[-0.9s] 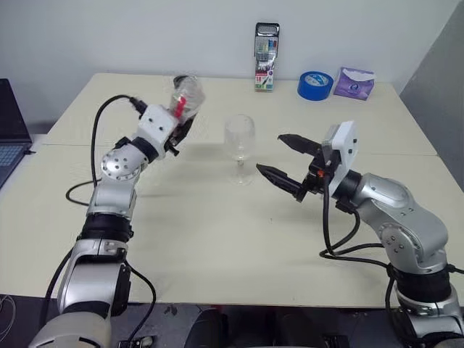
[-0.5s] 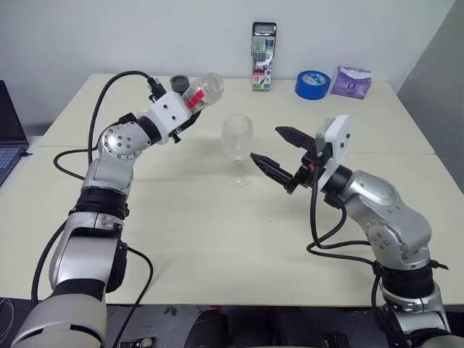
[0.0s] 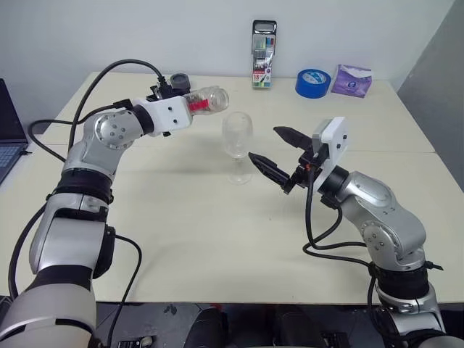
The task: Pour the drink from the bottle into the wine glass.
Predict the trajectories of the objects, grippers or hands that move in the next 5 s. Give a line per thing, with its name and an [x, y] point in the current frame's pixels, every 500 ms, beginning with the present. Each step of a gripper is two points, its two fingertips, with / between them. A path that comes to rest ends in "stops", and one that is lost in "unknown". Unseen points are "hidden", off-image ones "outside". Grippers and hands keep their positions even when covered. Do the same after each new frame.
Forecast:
clear bottle with red stripe: [198, 102] [199, 102] [199, 96] [198, 90] [197, 86] [197, 83] [200, 80] [207, 67] [186, 101] [166, 136] [153, 157]
left gripper: [184, 90]/[194, 111] [188, 86]/[188, 109] [190, 80]/[185, 102] [189, 72]/[182, 95] [188, 66]/[180, 89] [188, 63]/[181, 86] [191, 61]/[187, 85] [190, 58]/[204, 81] [171, 98]/[190, 112] [151, 138]/[176, 143] [141, 162]/[169, 162]
right gripper: [248, 153]/[273, 128] [246, 156]/[271, 131] [247, 156]/[271, 132] [247, 157]/[272, 132] [246, 156]/[271, 131] [246, 156]/[271, 131] [245, 159]/[270, 135] [245, 159]/[270, 134] [248, 176]/[270, 148] [251, 192]/[270, 162] [252, 200]/[269, 168]

